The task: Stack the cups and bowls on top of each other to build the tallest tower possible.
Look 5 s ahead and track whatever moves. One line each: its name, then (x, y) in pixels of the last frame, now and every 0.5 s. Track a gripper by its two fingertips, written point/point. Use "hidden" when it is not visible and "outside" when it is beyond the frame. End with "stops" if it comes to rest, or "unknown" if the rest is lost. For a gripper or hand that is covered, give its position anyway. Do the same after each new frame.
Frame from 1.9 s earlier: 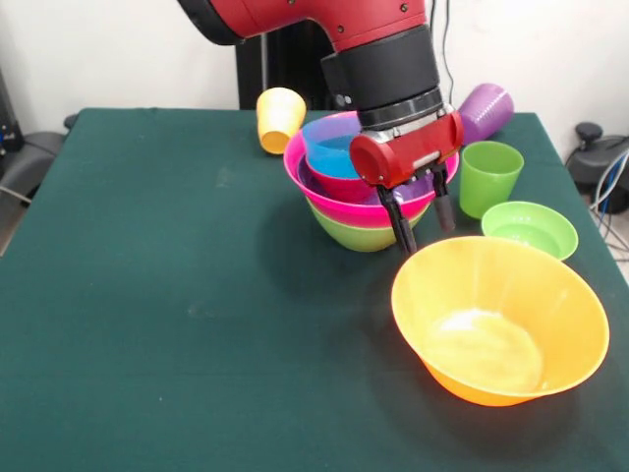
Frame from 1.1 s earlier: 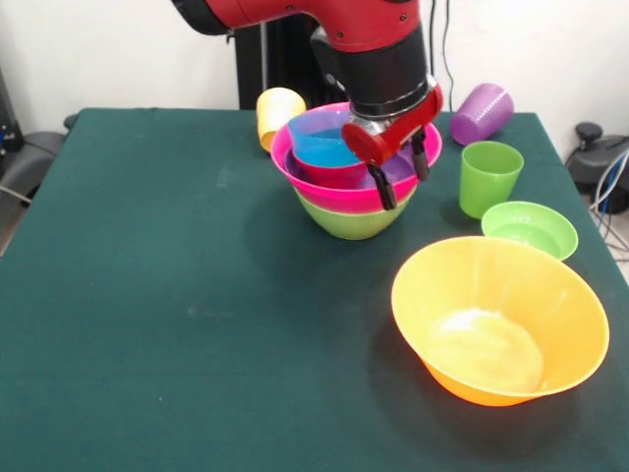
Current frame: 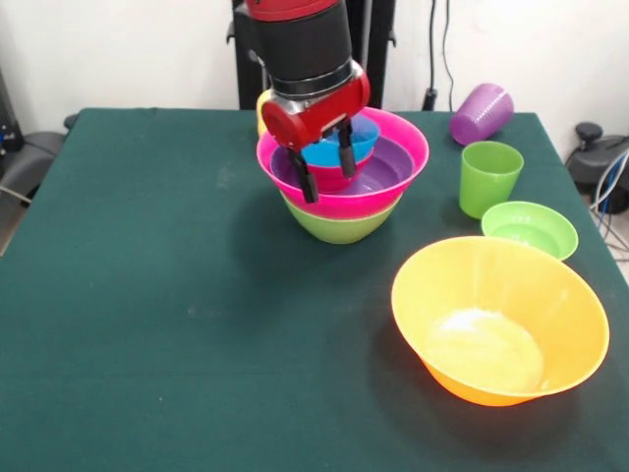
large yellow bowl: (499, 321) (499, 321) (499, 321) (499, 321) (499, 321) (490, 322) (470, 325) (450, 327) (463, 334) (468, 337) (468, 337)
gripper: (349, 176)/(321, 195) (388, 195)/(361, 215) (463, 217)/(436, 240) (485, 246)/(460, 268) (474, 290)/(448, 310) (443, 304)/(416, 322) (420, 310)/(392, 326) (406, 314)/(378, 331) (412, 314)/(384, 331) (430, 313)/(401, 330) (427, 309)/(396, 327)

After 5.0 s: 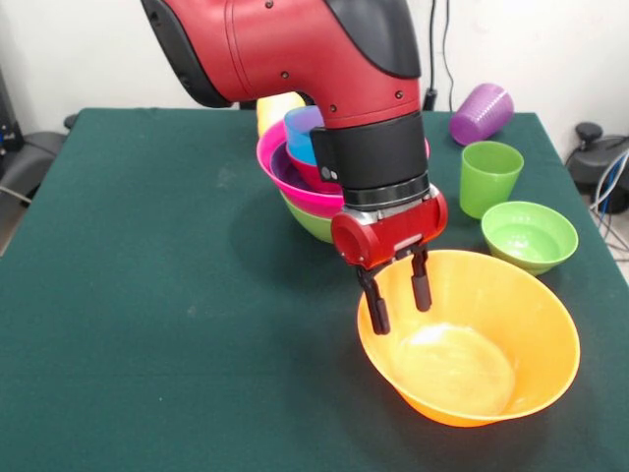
large yellow bowl: (468, 337) (466, 337) (457, 337) (449, 336) (442, 333) (437, 331) (437, 331) (437, 331) (437, 330) (435, 326) (431, 322)
gripper: (424, 310)/(394, 327) (417, 314)/(387, 330) (395, 313)/(366, 328) (382, 317)/(355, 332) (380, 322)/(352, 336) (376, 332)/(346, 344) (374, 334)/(344, 346) (367, 335)/(337, 347) (360, 334)/(333, 347) (355, 336)/(329, 350) (353, 336)/(327, 349)

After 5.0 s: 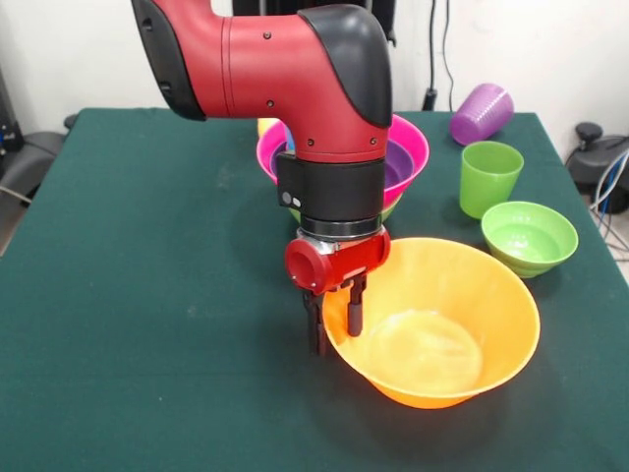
large yellow bowl: (431, 322) (433, 322) (432, 320) (425, 311) (403, 294) (393, 281) (384, 270) (377, 258) (394, 245) (407, 230) (424, 203)
gripper: (353, 335)/(327, 350) (353, 339)/(339, 347) (351, 337)/(337, 345) (348, 328)/(336, 335) (328, 294)/(328, 294) (321, 291)/(321, 291) (325, 284)/(325, 284) (315, 267)/(315, 267) (333, 254)/(333, 254) (345, 240)/(345, 240) (362, 222)/(362, 222)

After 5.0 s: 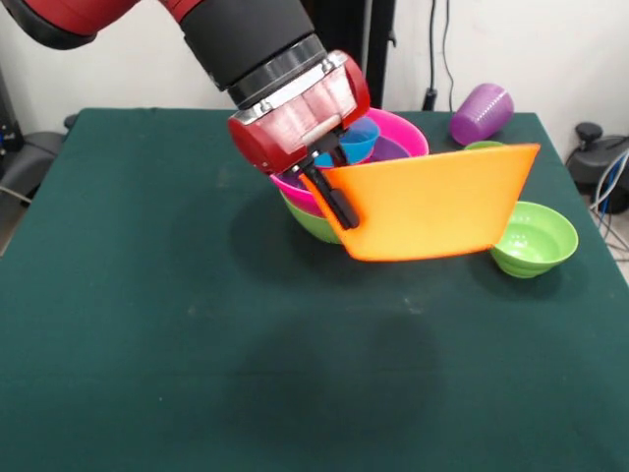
large yellow bowl: (424, 203) (449, 142) (459, 123) (451, 118) (438, 98) (431, 101) (414, 97) (393, 94) (384, 91) (371, 92) (354, 89)
gripper: (366, 217)/(366, 217) (400, 164)/(400, 164) (412, 150)/(412, 150) (408, 150)/(408, 150) (405, 134)/(405, 134) (399, 135)/(399, 135) (383, 135)/(383, 135) (359, 132)/(359, 132) (351, 130)/(351, 130) (338, 133)/(338, 133) (321, 130)/(321, 130)

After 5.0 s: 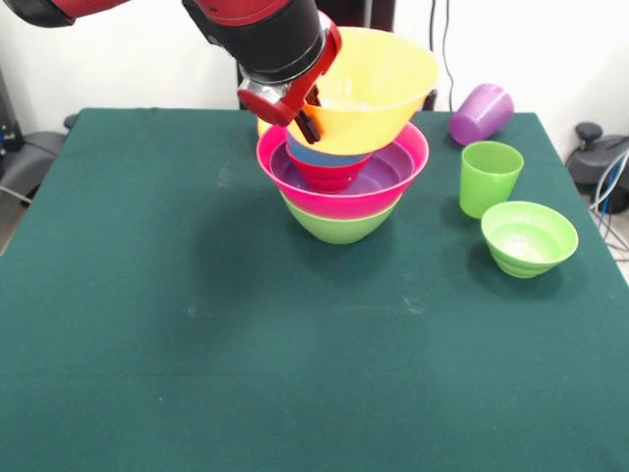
large yellow bowl: (354, 89) (348, 78) (326, 84) (315, 87) (319, 80) (336, 61) (352, 57) (359, 81) (354, 85) stops
gripper: (321, 129)/(321, 129) (312, 120)/(312, 120) (290, 123)/(290, 123) (264, 129)/(264, 129) (271, 121)/(271, 121) (290, 100)/(290, 100) (318, 94)/(318, 94) (326, 114)/(326, 114) (324, 119)/(324, 119) (320, 125)/(320, 125) (315, 128)/(315, 128)

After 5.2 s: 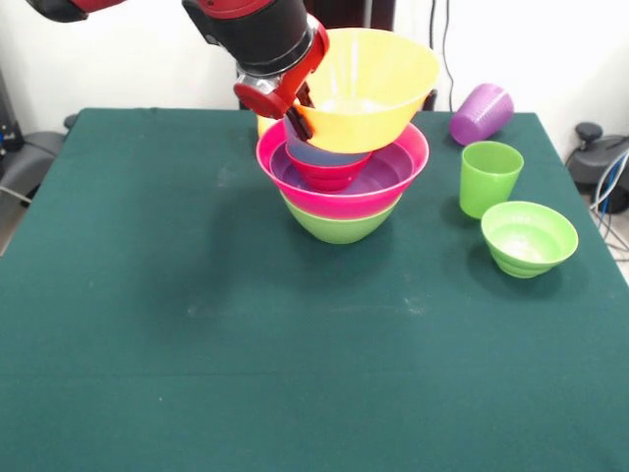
large yellow bowl: (359, 88) (359, 88) (360, 88) (360, 88) (360, 87) (359, 85) (353, 80) (345, 73) (343, 73) stops
gripper: (315, 129)/(315, 129) (314, 129)/(314, 129) (313, 127)/(313, 127) (311, 124)/(311, 124) (309, 121)/(309, 121) (309, 120)/(309, 120) (306, 114)/(306, 114) (300, 107)/(300, 107) (295, 107)/(295, 107) (295, 109)/(295, 109) (293, 113)/(293, 113)

